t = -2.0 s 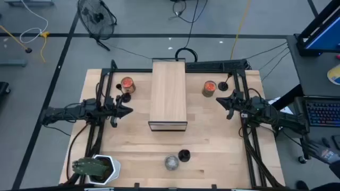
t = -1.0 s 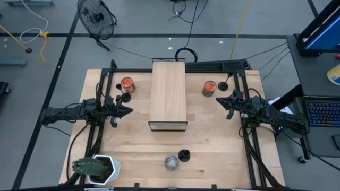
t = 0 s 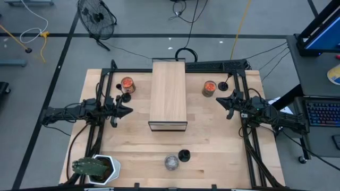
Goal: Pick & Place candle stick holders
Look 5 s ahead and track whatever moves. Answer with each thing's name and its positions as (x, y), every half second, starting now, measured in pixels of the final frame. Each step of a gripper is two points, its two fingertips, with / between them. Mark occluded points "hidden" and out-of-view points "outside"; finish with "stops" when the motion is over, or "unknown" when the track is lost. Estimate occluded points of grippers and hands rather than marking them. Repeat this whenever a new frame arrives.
robot's left gripper: (133, 110)/(133, 110) (133, 110)/(133, 110) (133, 109)/(133, 110) (127, 96)/(126, 97) (125, 91)/(125, 91) (122, 91)/(122, 91) (117, 88)/(118, 88) (116, 85)/(117, 85) (113, 84)/(119, 84) stops

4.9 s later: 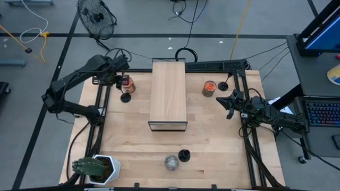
black candlestick holder: (124, 94) (124, 94) (124, 94) (124, 94) (123, 94) (128, 102) (131, 90) (148, 74) (158, 62) (158, 62) (157, 64)
robot's left gripper: (111, 84)/(117, 85) (112, 85)/(118, 85) (116, 88)/(122, 88) (119, 88)/(119, 88) (119, 89)/(120, 89) (121, 96)/(121, 96) (120, 84)/(120, 84) (138, 66)/(138, 66) (149, 56)/(150, 56) (150, 55)/(151, 55) (150, 58)/(150, 58)

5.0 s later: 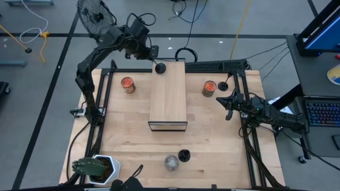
robot's left gripper: (150, 58)/(150, 58) (151, 56)/(152, 56) (151, 56)/(152, 56) (154, 52)/(156, 52) (150, 50)/(152, 50) (140, 58)/(142, 59) (148, 67)/(150, 67) (139, 80)/(141, 81) (133, 90)/(134, 91) (131, 96)/(131, 97) (128, 99)/(128, 100)
robot's right gripper: (216, 98)/(216, 98) (216, 98)/(216, 98) (216, 98)/(216, 98) (216, 98)/(216, 98) (218, 96)/(218, 96) (235, 79)/(235, 79) (236, 78)/(236, 78) (238, 76)/(238, 76) (230, 75)/(230, 75) (224, 67)/(224, 67) (224, 63)/(224, 63)

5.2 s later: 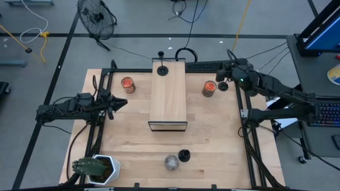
robot's right gripper: (225, 64)/(225, 64) (225, 72)/(225, 72) (230, 70)/(230, 70) (230, 68)/(232, 68) (230, 68)/(235, 68) (231, 70)/(236, 70) (230, 71)/(236, 72) (229, 75)/(235, 76) (229, 75)/(232, 76) stops

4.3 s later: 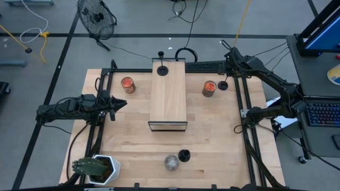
black candlestick holder: (225, 82) (225, 81) (225, 81) (227, 79) (231, 73) (224, 68) (212, 62) (197, 64) (186, 67) (182, 69) (182, 69)
robot's right gripper: (230, 77)/(230, 77) (230, 77)/(230, 77) (230, 75)/(230, 75) (230, 74)/(231, 74) (233, 72)/(233, 72) (229, 67)/(229, 67) (220, 63)/(220, 63) (209, 62)/(209, 62) (197, 62)/(197, 62) (192, 64)/(192, 64) (193, 63)/(193, 63)

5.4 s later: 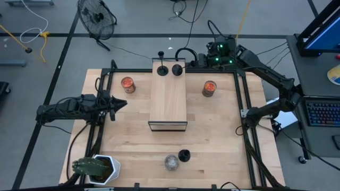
robot's right gripper: (193, 63)/(193, 63) (193, 63)/(193, 63) (192, 61)/(193, 61) (191, 66)/(191, 66) (184, 74)/(184, 74) (184, 72)/(184, 72) (182, 75)/(182, 75) (184, 75)/(184, 75) (183, 74)/(183, 74) stops

